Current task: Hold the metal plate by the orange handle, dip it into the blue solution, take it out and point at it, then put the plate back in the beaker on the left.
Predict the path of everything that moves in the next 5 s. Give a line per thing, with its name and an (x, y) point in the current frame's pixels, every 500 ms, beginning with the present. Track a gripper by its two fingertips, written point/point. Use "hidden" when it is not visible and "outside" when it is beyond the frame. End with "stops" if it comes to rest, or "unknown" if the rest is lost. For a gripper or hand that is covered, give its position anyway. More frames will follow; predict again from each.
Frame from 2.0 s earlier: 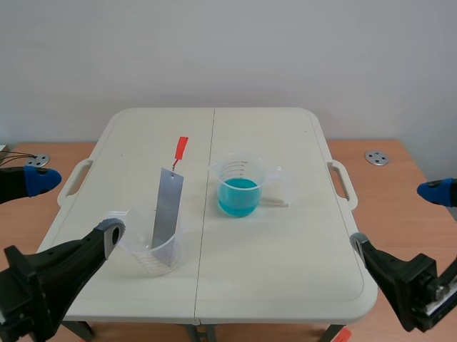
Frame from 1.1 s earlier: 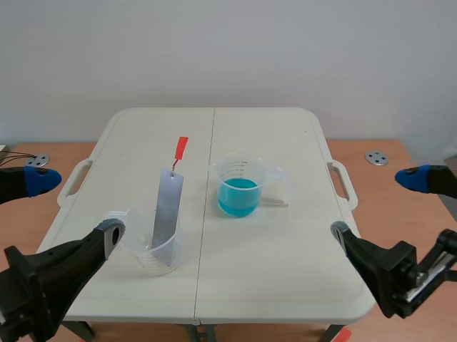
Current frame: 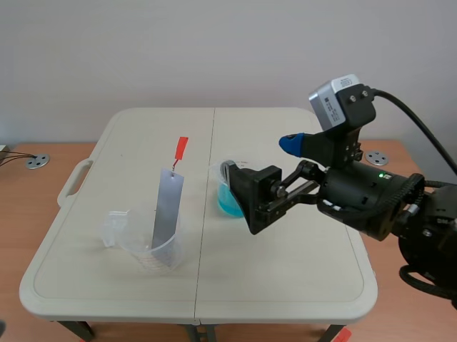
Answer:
metal plate with orange handle: (167, 208) (167, 208) (167, 208) (167, 208) (167, 208) (166, 208) (165, 208) (163, 193) (150, 178) (139, 167) (126, 150)
robot's right gripper: (233, 166)/(287, 145) (190, 162)/(241, 150) (162, 140)/(214, 135) (159, 144)/(194, 144) (162, 142)/(188, 145) (171, 145)/(181, 146) (175, 145)/(176, 145) (161, 137)/(162, 137) (136, 113)/(138, 113) (127, 109)/(129, 108) (106, 74)/(108, 74)

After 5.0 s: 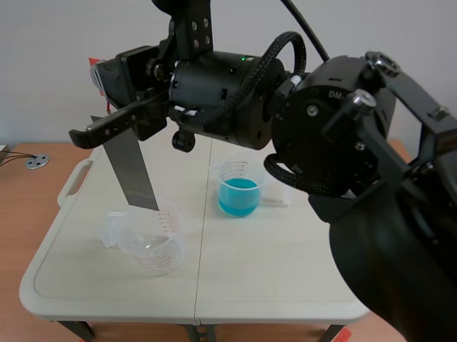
metal plate with orange handle: (126, 150) (171, 120) (221, 109) (234, 101) (247, 94) (254, 89) (254, 90) (250, 93) (248, 95) (248, 96) (247, 101)
robot's left gripper: outside outside outside (49, 217)/(49, 217) (122, 170)/(122, 170) (158, 157)/(158, 157) (192, 148)/(192, 148) (203, 150)/(203, 150) (220, 152)/(220, 152) (197, 144)/(197, 144) (58, 153)/(58, 153)
robot's right gripper: (106, 74)/(108, 74) (163, 35)/(165, 35) (223, 23)/(224, 23) outside (262, 9)/(263, 9) (266, 16)/(267, 17) (265, 17)/(266, 17) (261, 19)/(262, 19) (261, 20)/(262, 21) stops

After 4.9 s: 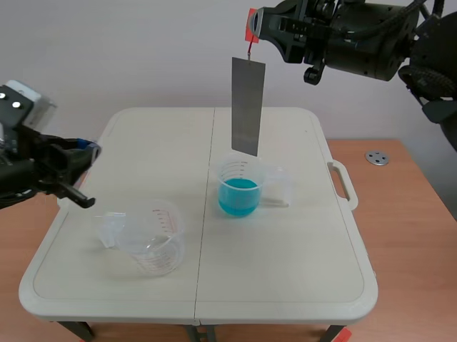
metal plate with orange handle: (248, 98) (244, 113) (241, 129) (243, 145) (244, 159) (234, 170) stops
robot's left gripper: (92, 150)/(92, 150) outside outside outside outside stops
robot's right gripper: (259, 23)/(260, 23) (258, 32)/(259, 33) (251, 63)/(252, 64) (253, 78)/(254, 78) (248, 102)/(249, 103) (249, 121)/(250, 122) (249, 122)/(250, 122) (249, 122)/(250, 122) (249, 122)/(250, 122) (249, 121)/(250, 121) (246, 122)/(246, 123)

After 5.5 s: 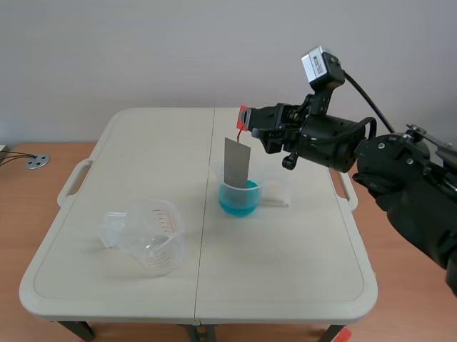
metal plate with orange handle: (236, 167) (242, 139) (243, 111) (231, 93) (238, 88) (241, 87) stops
robot's left gripper: outside outside outside outside outside (5, 187)/(5, 187) (120, 162)/(120, 162) (182, 158)/(182, 158) (196, 149)/(196, 149) (197, 147)/(197, 147) (164, 150)/(164, 150)
robot's right gripper: (248, 116)/(249, 116) (253, 83)/(254, 83) (253, 48)/(254, 48) (244, 17)/(245, 17) (257, 7)/(258, 7) stops

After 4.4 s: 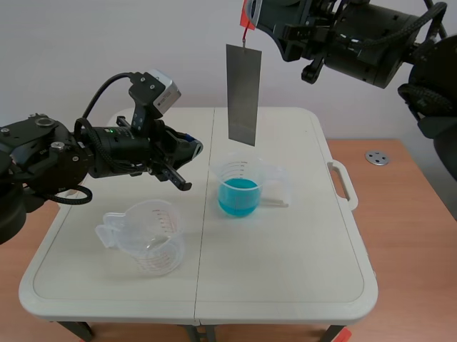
metal plate with orange handle: (243, 87) (243, 86) (243, 85) (232, 87) (198, 99) (159, 112) (121, 135) (109, 146) (117, 168) (123, 180) (128, 185)
robot's left gripper: (197, 147)/(197, 147) (183, 148)/(183, 148) (76, 166)/(76, 166) outside outside outside outside outside outside outside outside
robot's right gripper: (257, 7)/(258, 7) (257, 6)/(258, 6) (257, 6)/(258, 6) (250, 5)/(251, 5) (209, 6)/(210, 6) (154, 29)/(155, 30) (107, 51)/(109, 51) (95, 66)/(96, 66) (101, 104)/(103, 104) (104, 117)/(106, 117) (111, 120)/(113, 119)

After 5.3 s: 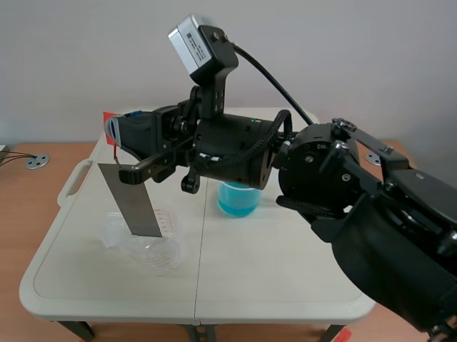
metal plate with orange handle: (131, 189) (136, 206) (142, 224) (142, 226) (143, 229) (163, 213) stops
robot's left gripper: outside outside outside outside outside outside outside outside outside (62, 219)/(120, 279) (72, 207)/(135, 274)
robot's right gripper: (119, 125)/(121, 125) (139, 146)/(140, 145) (134, 170)/(136, 170) (135, 183)/(136, 183) (134, 184)/(142, 181) (183, 152)/(197, 150) (165, 153)/(213, 146) (218, 160)/(259, 148) (260, 179)/(300, 148) (309, 200)/(353, 154) (336, 226)/(383, 175)

